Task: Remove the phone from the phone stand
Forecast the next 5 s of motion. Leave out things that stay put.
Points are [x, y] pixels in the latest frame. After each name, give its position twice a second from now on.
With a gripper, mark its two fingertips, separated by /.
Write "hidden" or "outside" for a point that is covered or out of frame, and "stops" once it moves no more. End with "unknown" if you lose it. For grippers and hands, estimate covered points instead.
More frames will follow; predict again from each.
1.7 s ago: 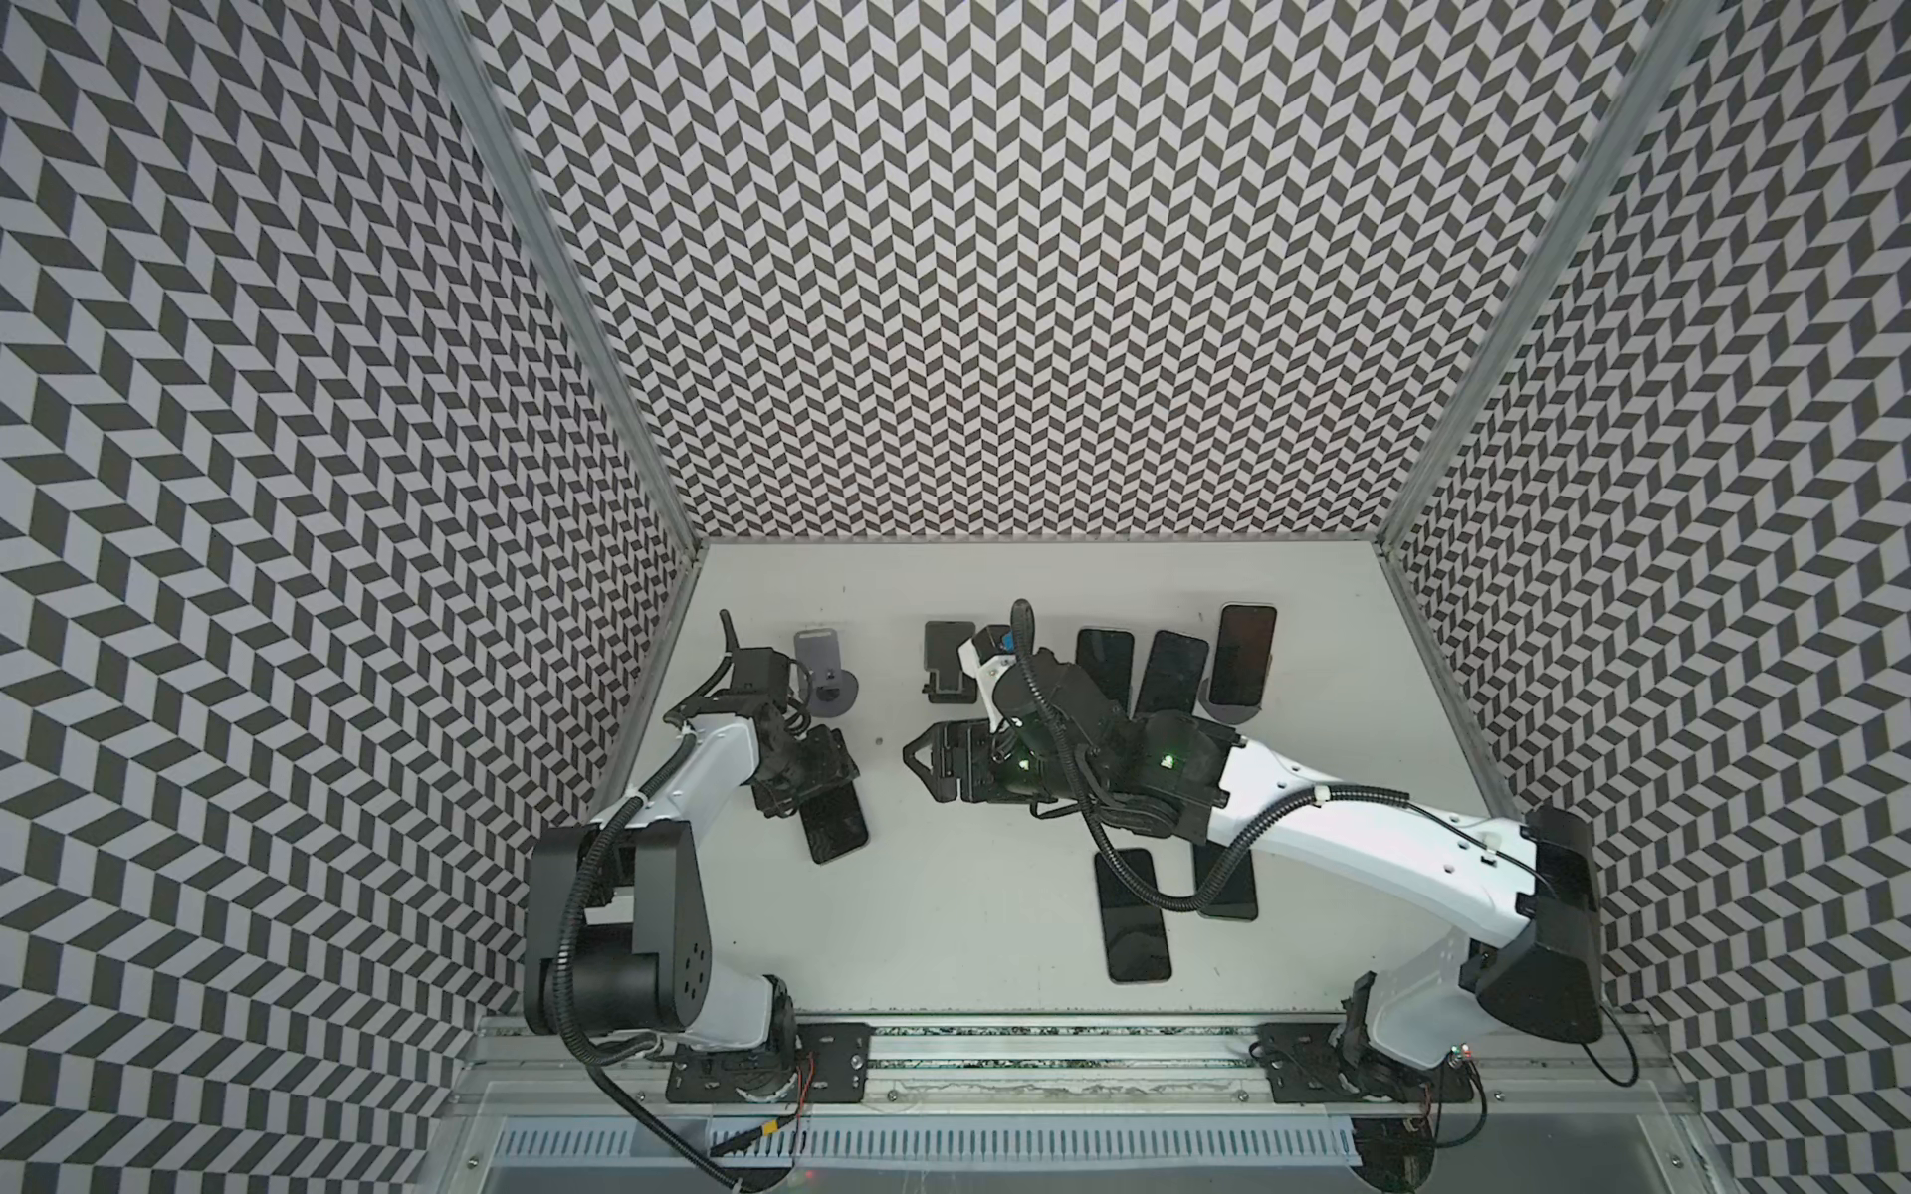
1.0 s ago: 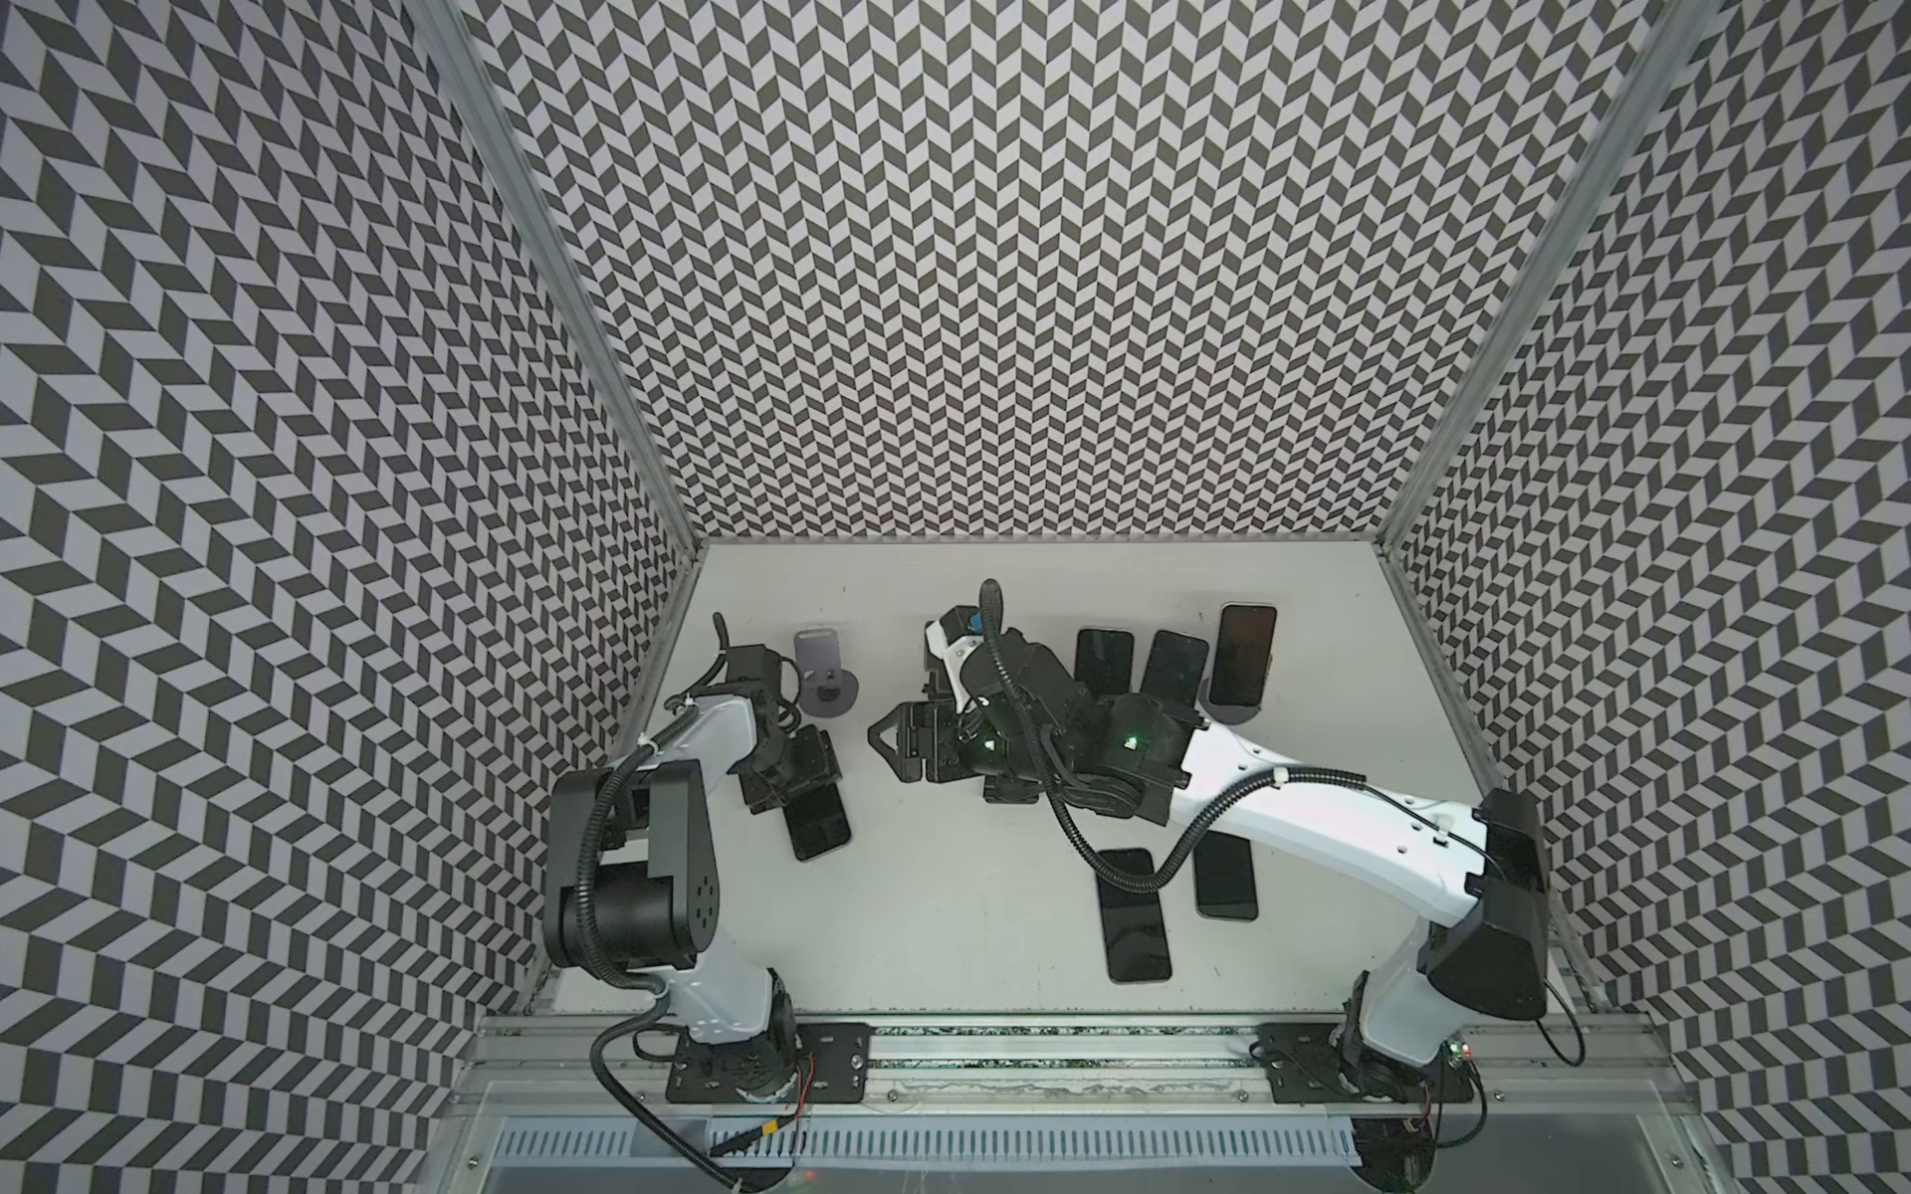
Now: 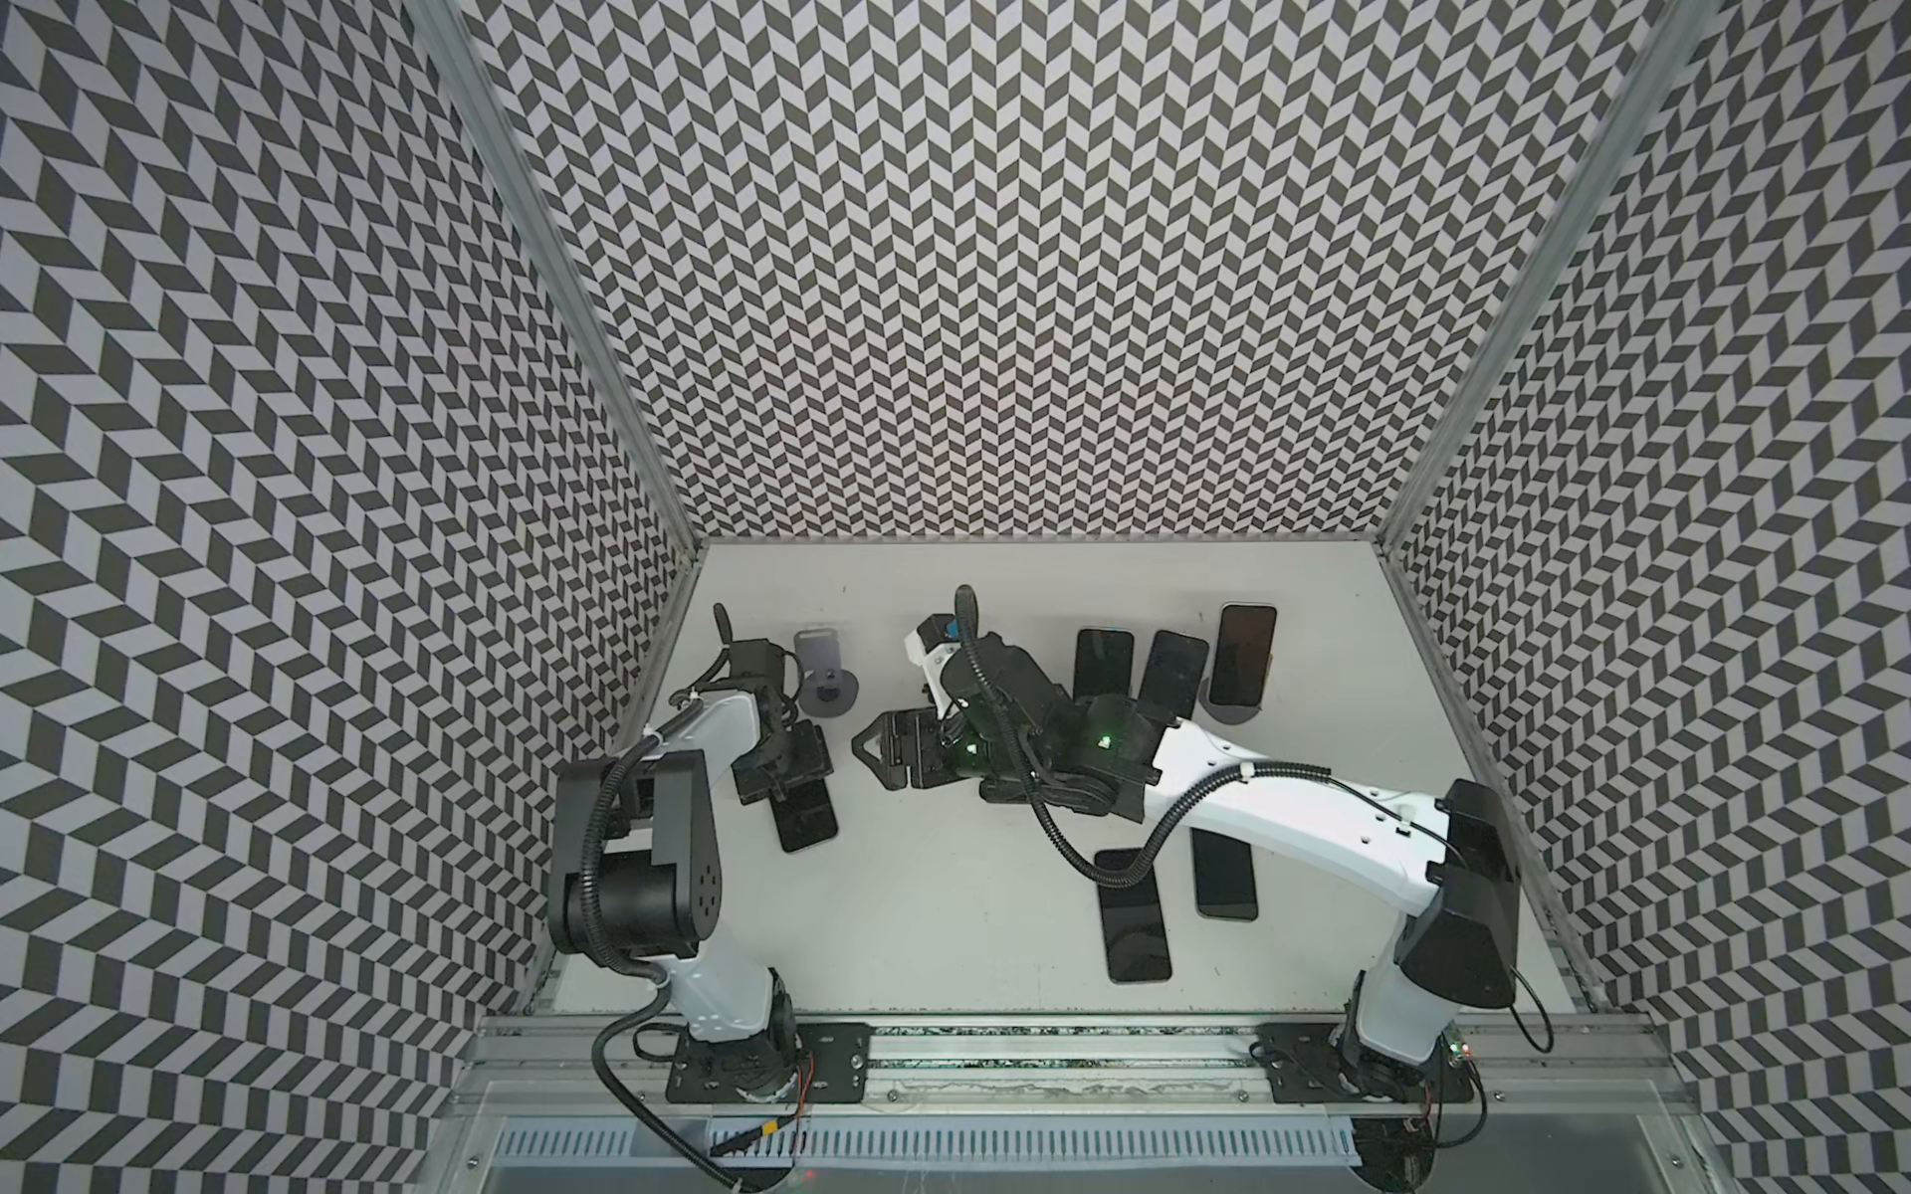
left gripper: [761, 791]/[827, 767] [761, 789]/[827, 767] [760, 788]/[828, 766] [759, 788]/[830, 764] [754, 788]/[832, 762] [755, 749]/[823, 731] [773, 702]/[827, 697] [809, 683]/[864, 688] [844, 663]/[901, 678] [876, 644]/[933, 673] [908, 655]/[971, 702]
right gripper: [857, 758]/[851, 737] [855, 756]/[848, 735] [861, 753]/[855, 732] [870, 750]/[864, 729] [894, 751]/[888, 728] [924, 749]/[917, 722] [953, 741]/[944, 710] [976, 728]/[968, 694] [999, 715]/[992, 678] [1024, 702]/[1018, 664] [1067, 682]/[1062, 646]

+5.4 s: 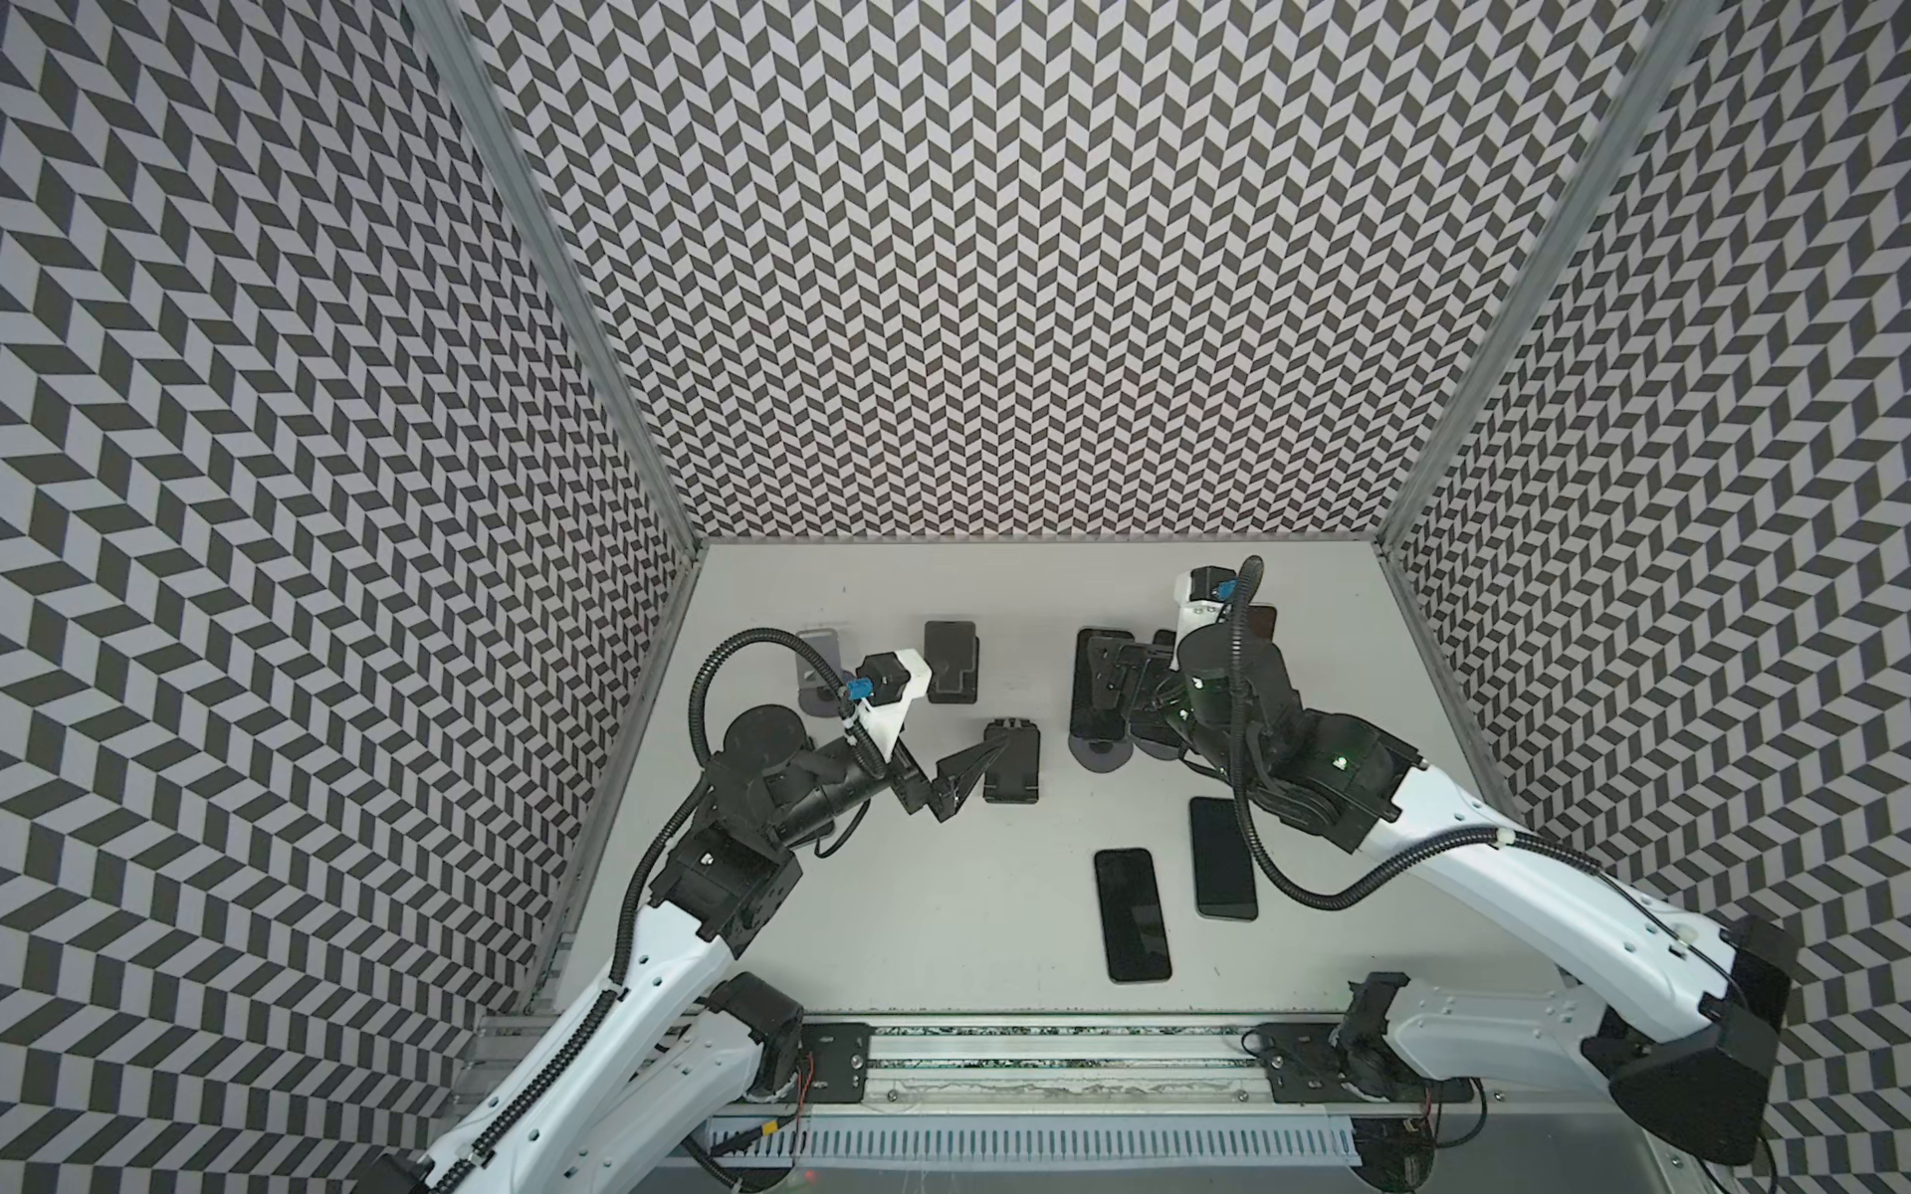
left gripper: [932, 719]/[997, 752] [925, 698]/[991, 720] [921, 690]/[985, 704] [930, 695]/[991, 714] [941, 707]/[999, 731] [947, 720]/[1001, 746] [954, 734]/[1005, 761] stops
right gripper: [1096, 687]/[1093, 651] [1104, 687]/[1101, 651] [1095, 692]/[1098, 653] [1073, 685]/[1089, 643] [1062, 683]/[1096, 647] [1061, 692]/[1111, 666] [1061, 697]/[1125, 681] [1062, 689]/[1135, 684] stops

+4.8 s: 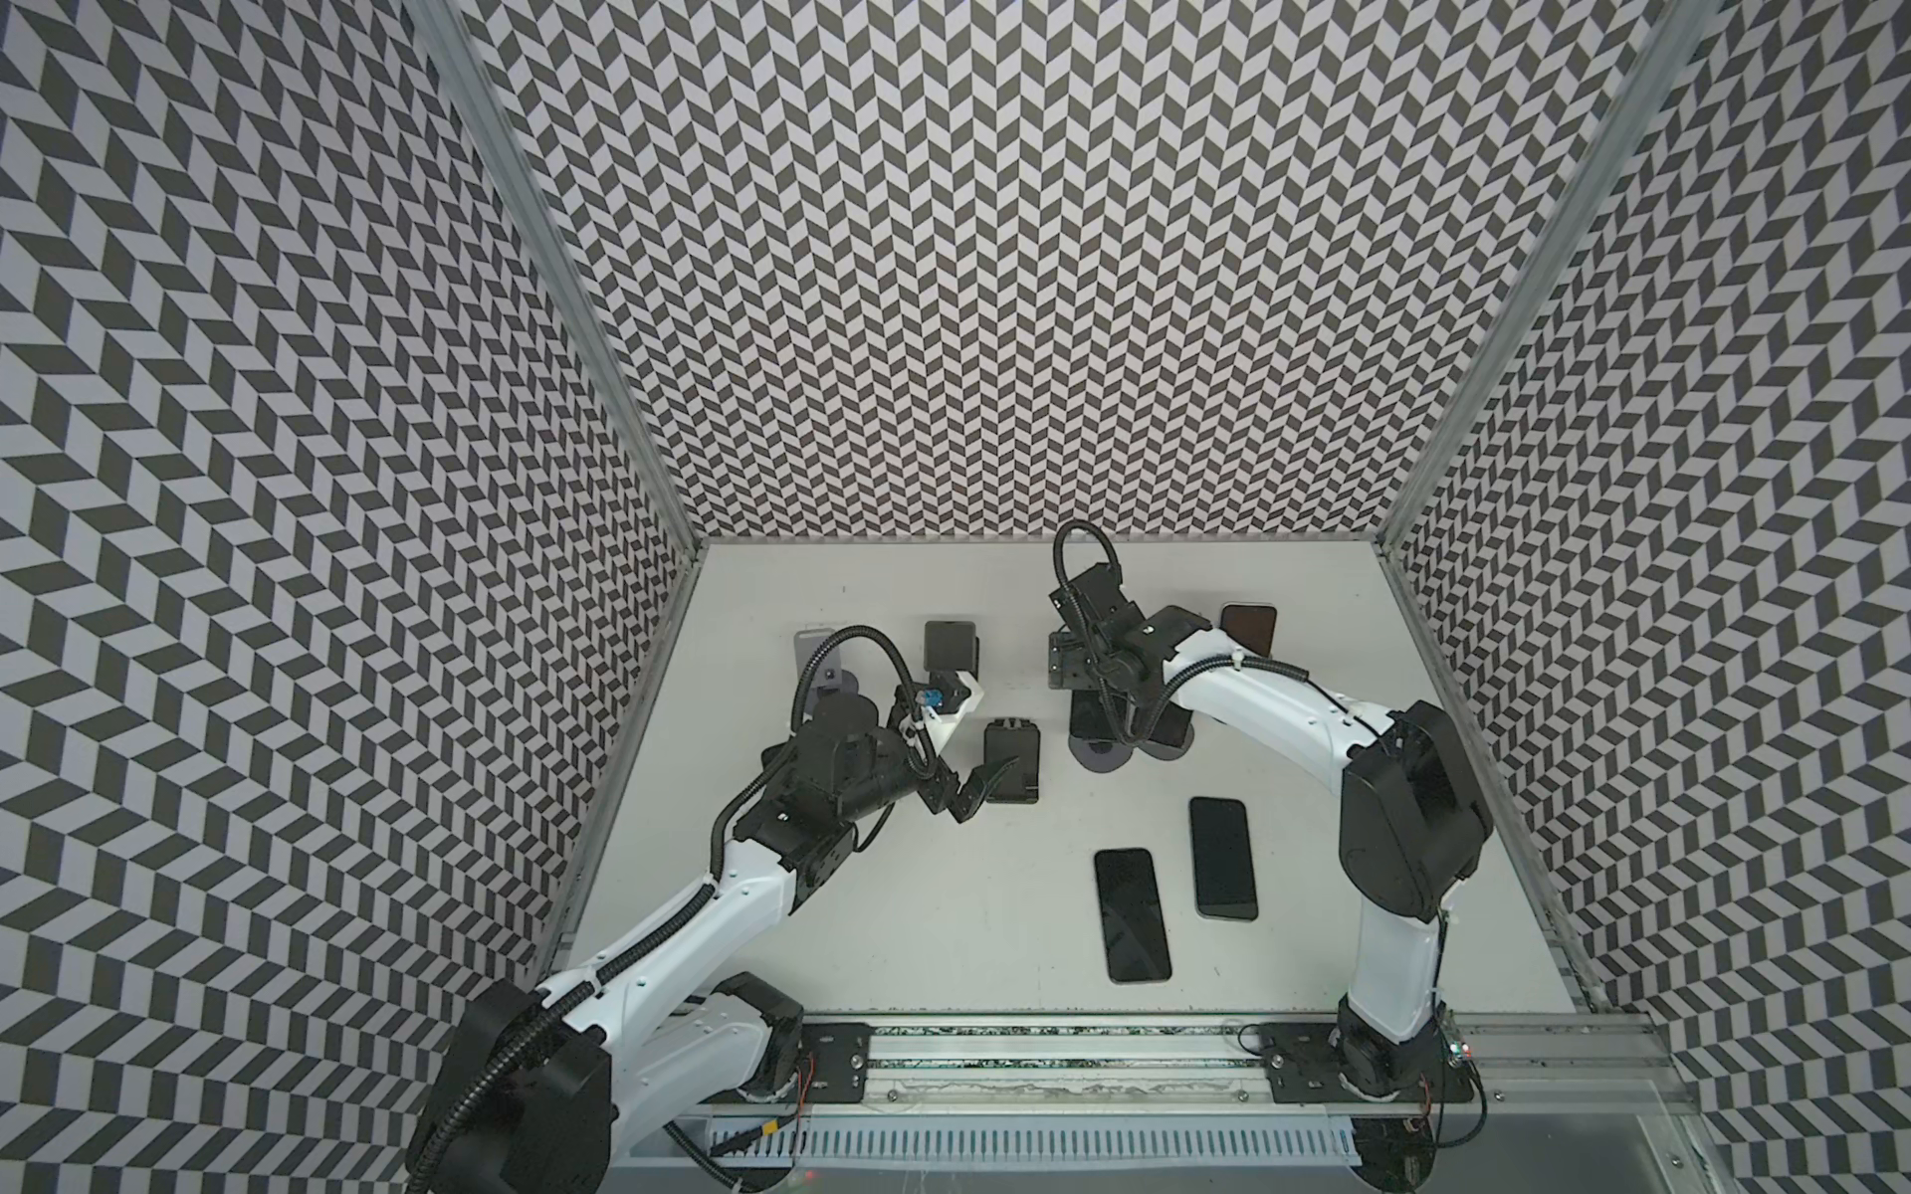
black smartphone: [1102, 684] [1102, 684] [1102, 684] [1102, 684] [1102, 683] [1105, 677] [1108, 672] [1114, 713] [1095, 758] [1078, 815] [1072, 836]
right gripper: [1054, 681]/[1138, 681] [1061, 681]/[1136, 681] [1067, 681]/[1135, 681] [1069, 681]/[1135, 681] [1069, 679]/[1135, 680] [1070, 671]/[1138, 674] [1075, 663]/[1144, 666] [1081, 698]/[1148, 701] [1063, 739]/[1131, 742] [1046, 795]/[1114, 798] [1037, 815]/[1106, 818]

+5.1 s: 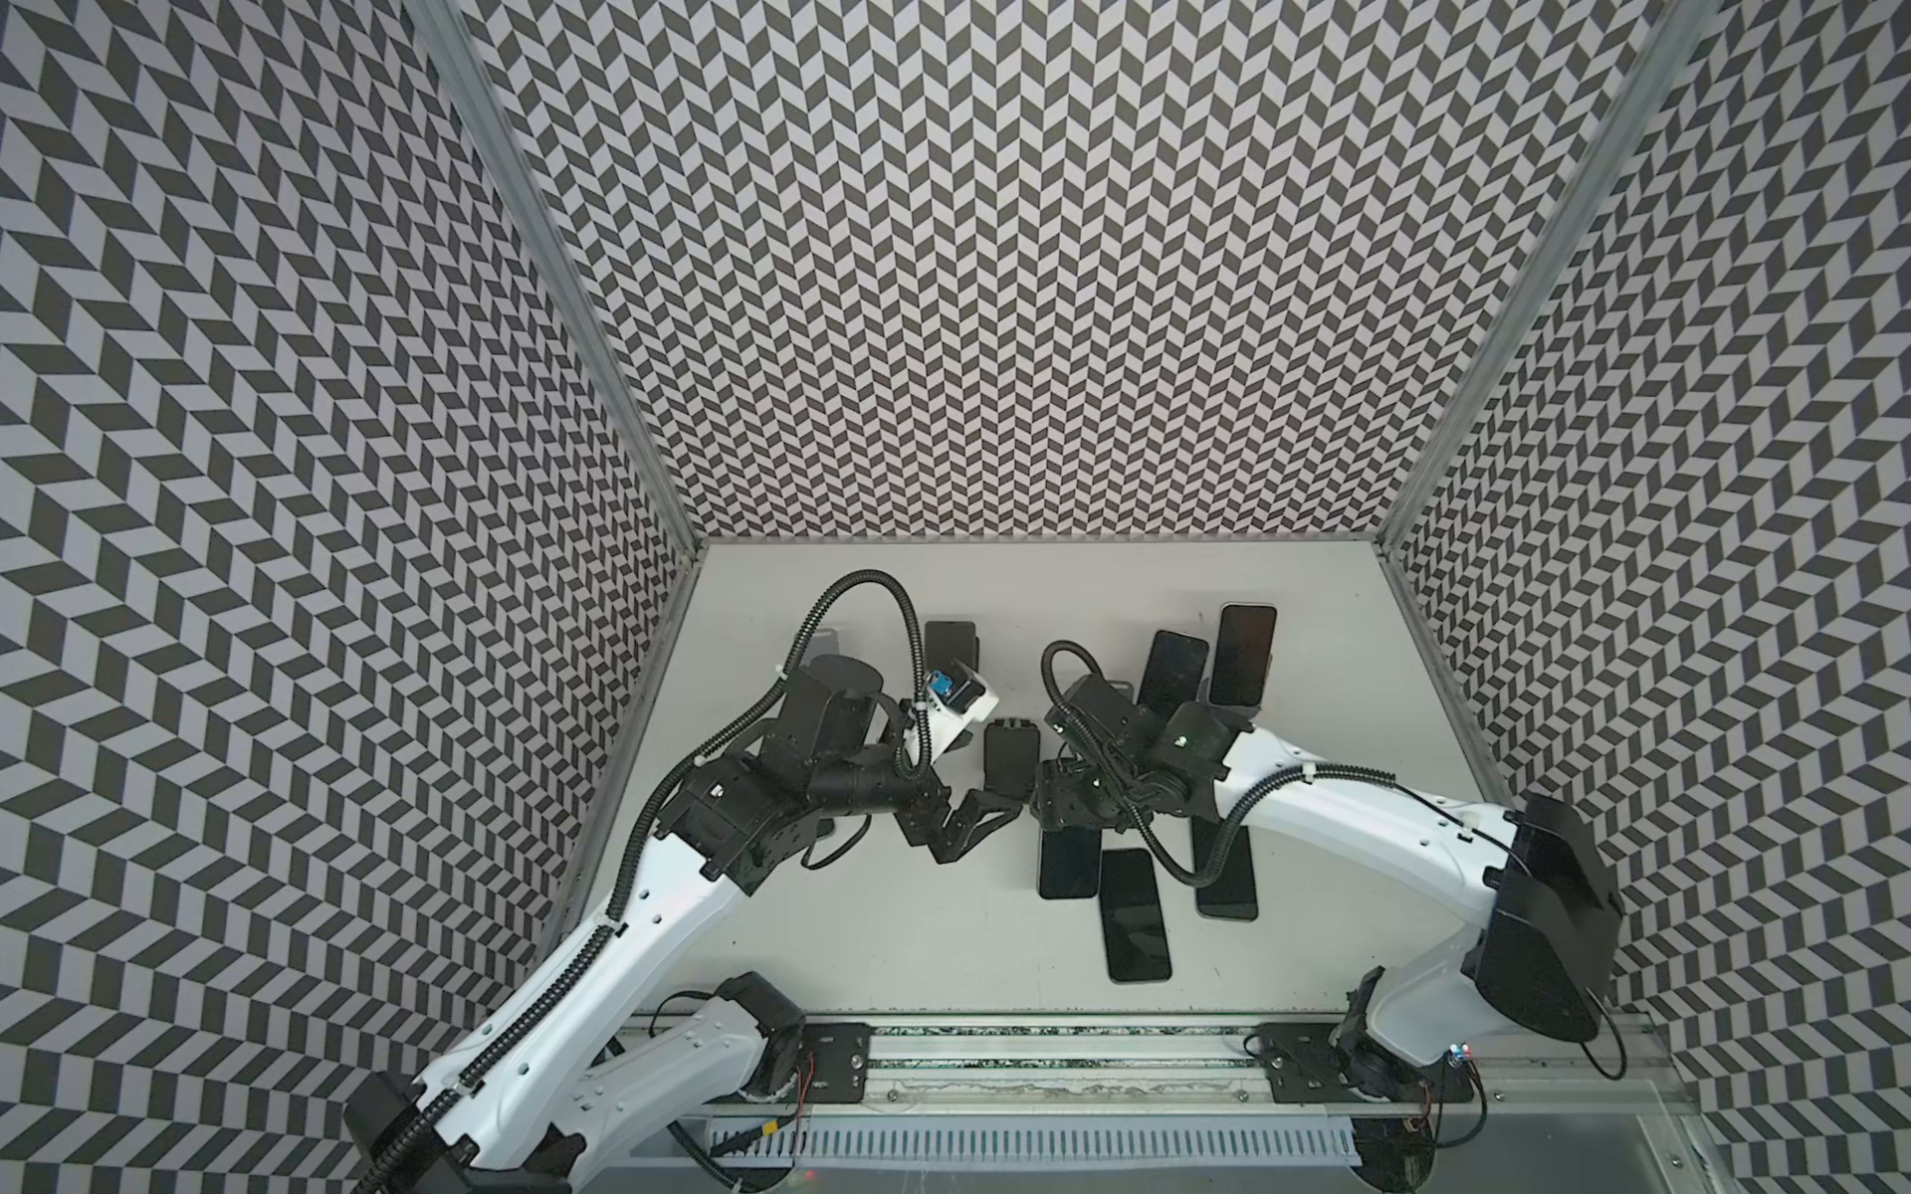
black smartphone: [1072, 839] [1064, 852] [1055, 863] [1038, 874] [1018, 890] [1009, 916] [1002, 922] [989, 913] stops
left gripper: [973, 761]/[1021, 803] [997, 790]/[1028, 844] [998, 814]/[1022, 866] [969, 854]/[999, 901] [947, 890]/[976, 934] [938, 893]/[970, 937] [926, 899]/[960, 941] [918, 909]/[950, 951] [912, 912]/[945, 954] stops
right gripper: [1036, 818]/[1105, 821] [1030, 831]/[1099, 833] [1019, 841]/[1089, 841] [1002, 850]/[1073, 850] [982, 866]/[1051, 866] [973, 890]/[1045, 887] [966, 896]/[1038, 894] stops

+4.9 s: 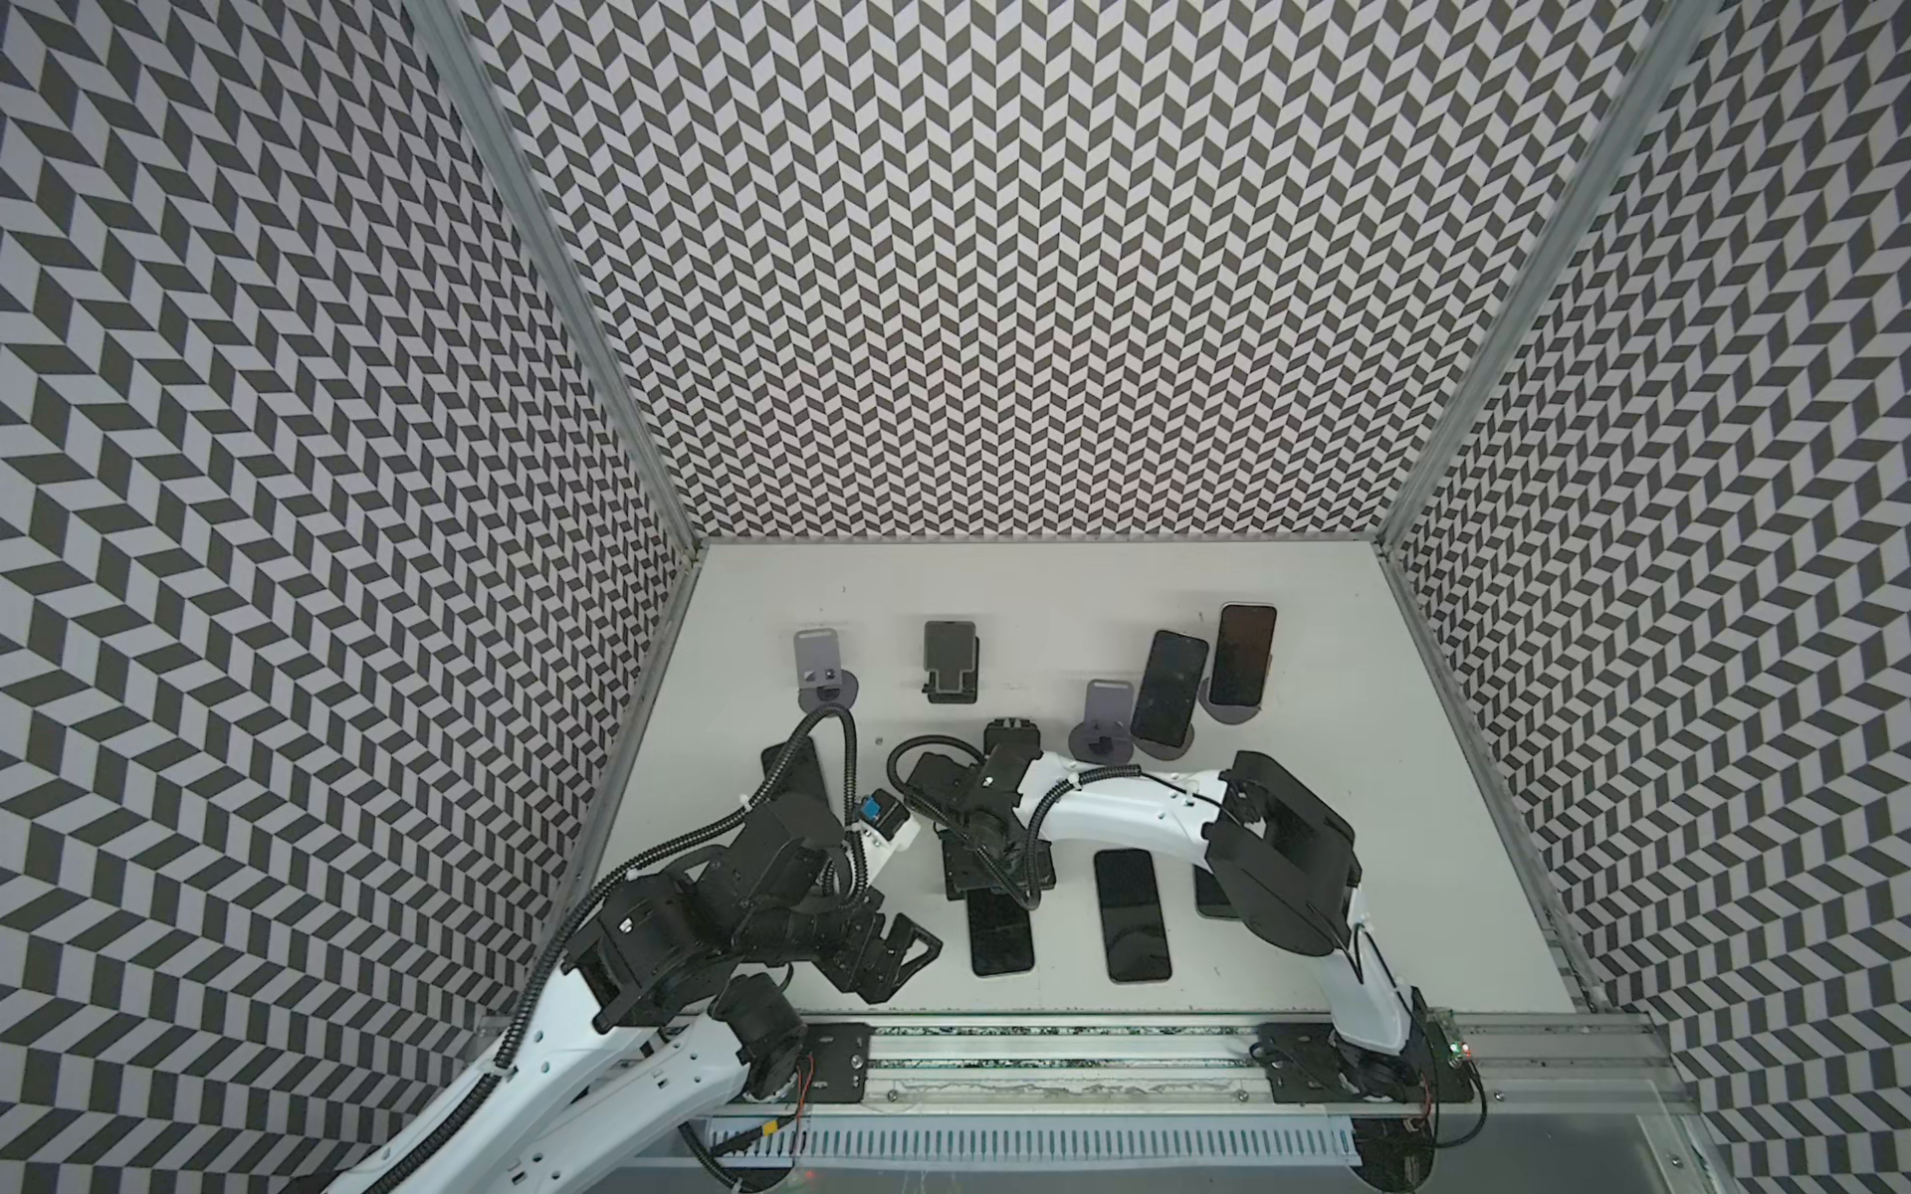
left gripper: [905, 904]/[941, 946] [900, 900]/[936, 945] [910, 875]/[950, 919] [928, 821]/[976, 871] [915, 739]/[980, 806] [915, 681]/[984, 749] [953, 655]/[1021, 719] [1002, 647]/[1065, 703] [1049, 646]/[1103, 702] [1086, 662]/[1132, 718] [1116, 690]/[1152, 742]
right gripper: [955, 893]/[1036, 887] [944, 891]/[1046, 884] [935, 879]/[1049, 867] [932, 846]/[1045, 834] [930, 776]/[1022, 770] [954, 721]/[1022, 721] [1052, 727]/[1097, 707] [1141, 717]/[1152, 666] [1203, 688]/[1212, 633] [1226, 667]/[1239, 612] [1203, 674]/[1225, 620]

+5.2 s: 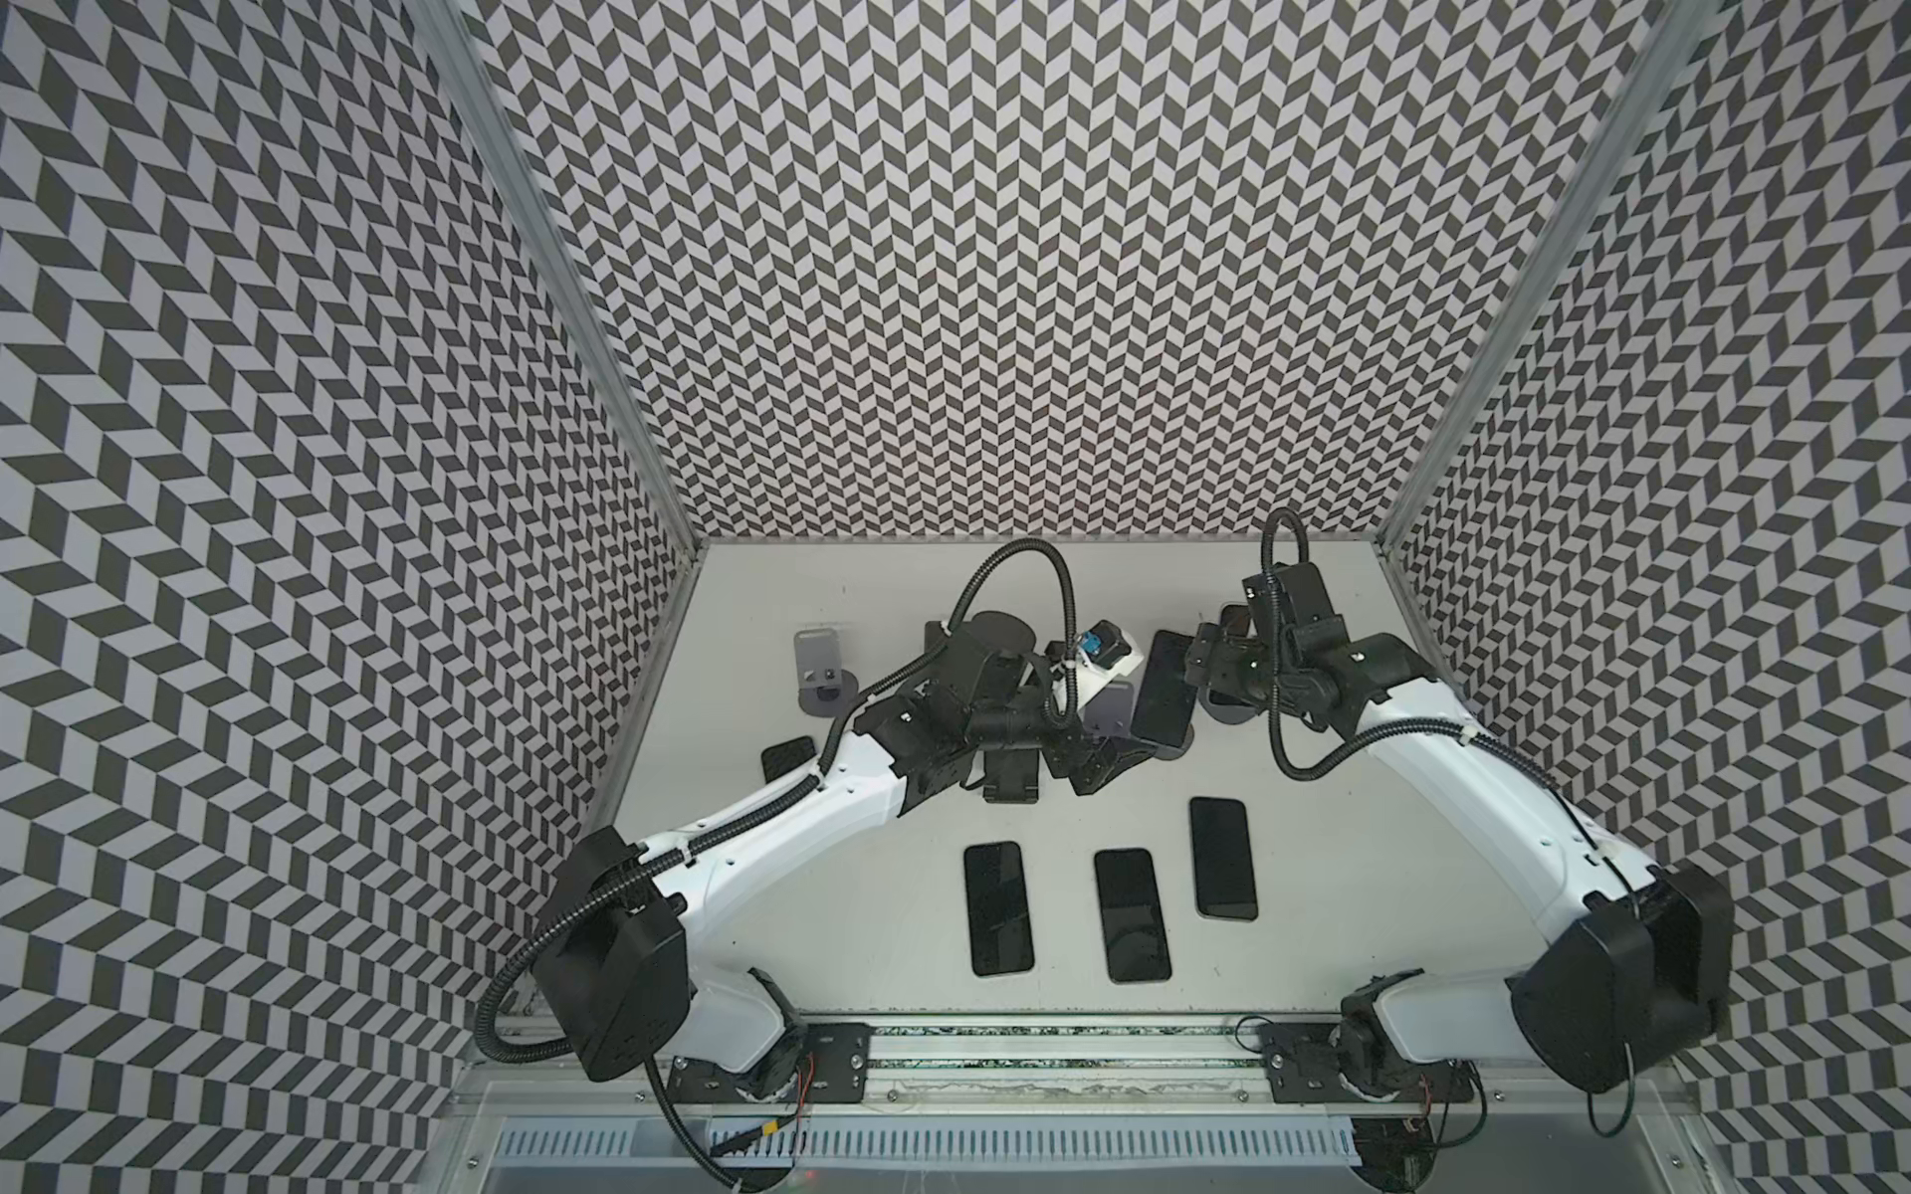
left gripper: [1126, 698]/[1158, 749] [1121, 724]/[1144, 773] [1111, 713]/[1135, 755] [1094, 701]/[1120, 740] stops
right gripper: [1188, 681]/[1215, 627] [1153, 681]/[1201, 650] [1129, 663]/[1197, 663] [1127, 658]/[1202, 665] [1124, 657]/[1203, 667] [1123, 658]/[1203, 670] [1126, 661]/[1203, 673] stops

